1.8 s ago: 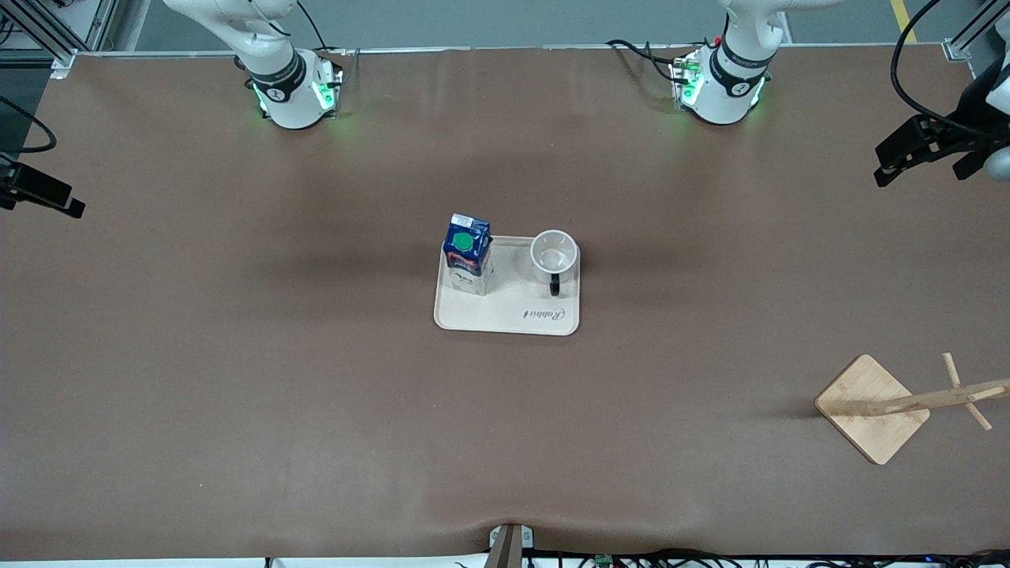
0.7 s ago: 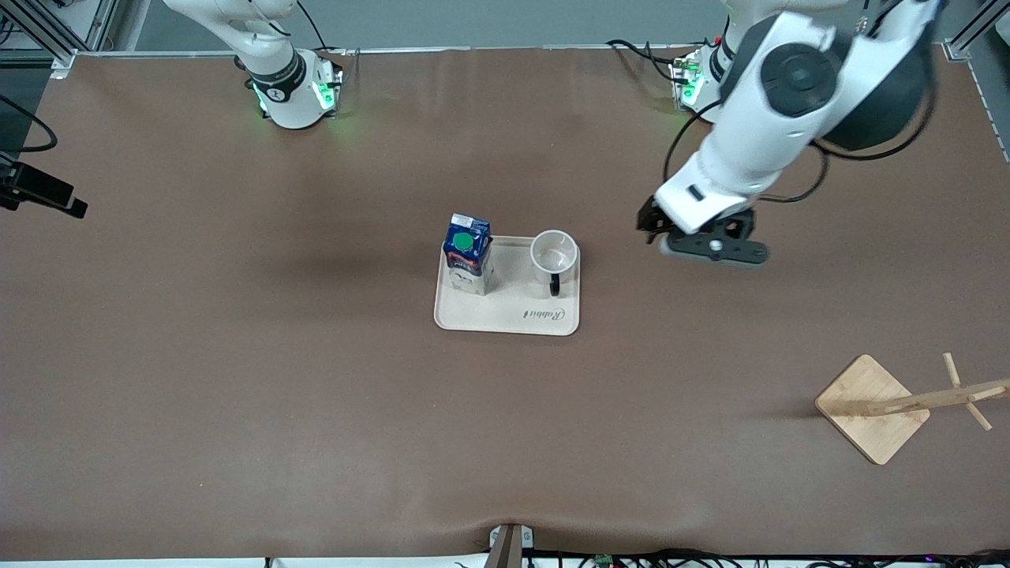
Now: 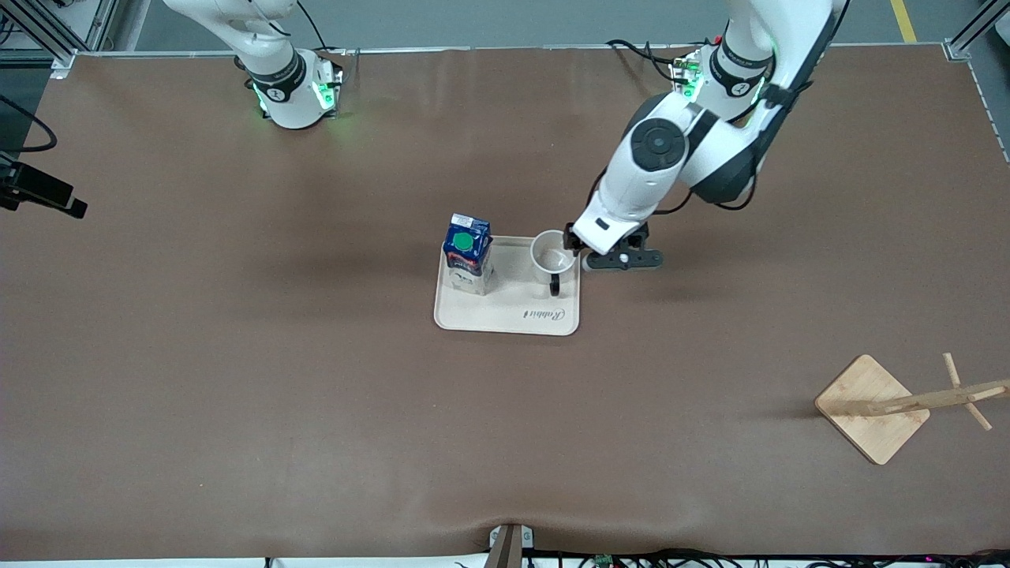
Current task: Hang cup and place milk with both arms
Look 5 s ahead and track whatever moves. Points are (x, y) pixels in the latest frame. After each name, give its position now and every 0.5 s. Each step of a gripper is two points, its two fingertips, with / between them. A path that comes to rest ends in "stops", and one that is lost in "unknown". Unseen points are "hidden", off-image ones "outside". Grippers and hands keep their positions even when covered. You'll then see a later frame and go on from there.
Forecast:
white smiley mug: (554, 260) (554, 260) (552, 265) (557, 276) (663, 300) (769, 323) (857, 344) (908, 359) (923, 366) (931, 367) (937, 378)
robot's left gripper: (576, 249)/(614, 248) (562, 256)/(590, 253) (568, 257)/(571, 257) (577, 269)/(580, 268) (667, 295)/(671, 295) (789, 322)/(793, 322) (901, 334)/(905, 334) (937, 355)/(941, 354) (950, 357)/(954, 356) (955, 358)/(959, 357) (968, 355)/(972, 354)
robot's right gripper: (21, 204)/(83, 212) (23, 205)/(84, 212) (23, 211)/(84, 219) (43, 242)/(102, 249) (91, 265)/(147, 269) (196, 260)/(249, 263) (322, 233)/(374, 240) (378, 235)/(428, 243) (411, 236)/(460, 243) (426, 234)/(473, 245) (437, 235)/(483, 246)

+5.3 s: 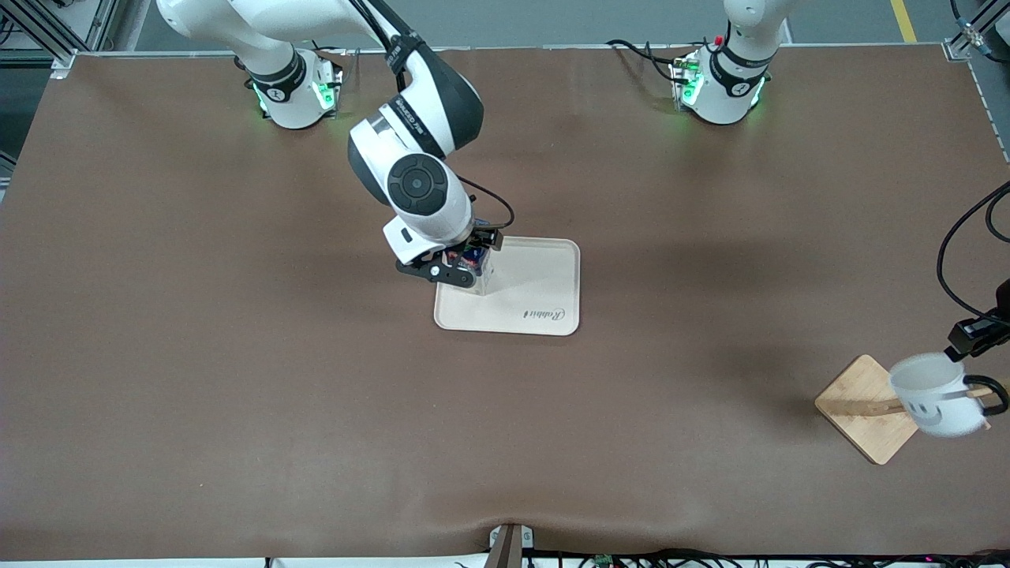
blue and white milk carton: (467, 254) (467, 254) (466, 257) (442, 266) (368, 271) (290, 277) (211, 282) (201, 279) stops
robot's left gripper: (953, 357)/(968, 353) (934, 355)/(985, 344) (927, 297)/(988, 287) (930, 270)/(995, 262) (885, 218)/(958, 213) (870, 191)/(941, 187) (869, 179)/(940, 175) (853, 177)/(924, 176) (853, 178)/(924, 175) (860, 180)/(931, 176) (862, 191)/(933, 187)
robot's right gripper: (440, 234)/(486, 244) (443, 237)/(485, 245) (449, 240)/(481, 252) (420, 248)/(449, 265) (329, 254)/(358, 272) (259, 261)/(292, 274) (168, 274)/(202, 280) (153, 273)/(183, 278) (163, 273)/(192, 277) stops

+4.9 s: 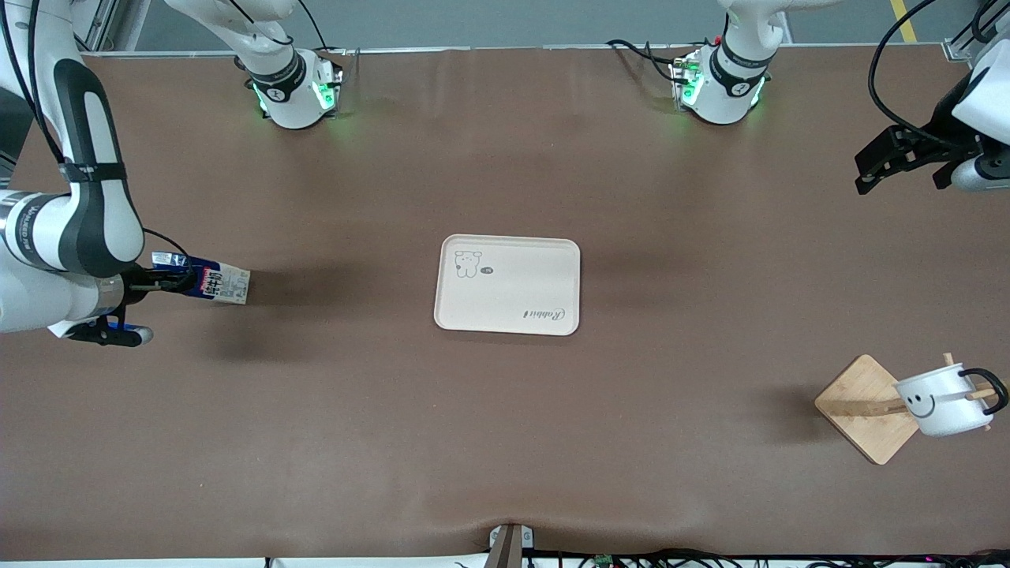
robot's left gripper: (862, 188)/(933, 184) (861, 197)/(931, 193) (856, 198)/(926, 194) (854, 198)/(924, 194) (847, 197)/(917, 194) (846, 197)/(916, 194) (844, 196)/(915, 194) (845, 195)/(915, 193) (846, 195)/(917, 192) (850, 194)/(921, 191) (864, 196)/(934, 191)
robot's right gripper: (162, 273)/(192, 276) (161, 271)/(195, 274) (161, 269)/(199, 274) (159, 269)/(201, 274) (158, 269)/(201, 274) (155, 271)/(199, 276) (126, 277)/(176, 280) (53, 317)/(116, 320) (32, 309)/(103, 312) (46, 221)/(112, 228) (51, 193)/(116, 201)

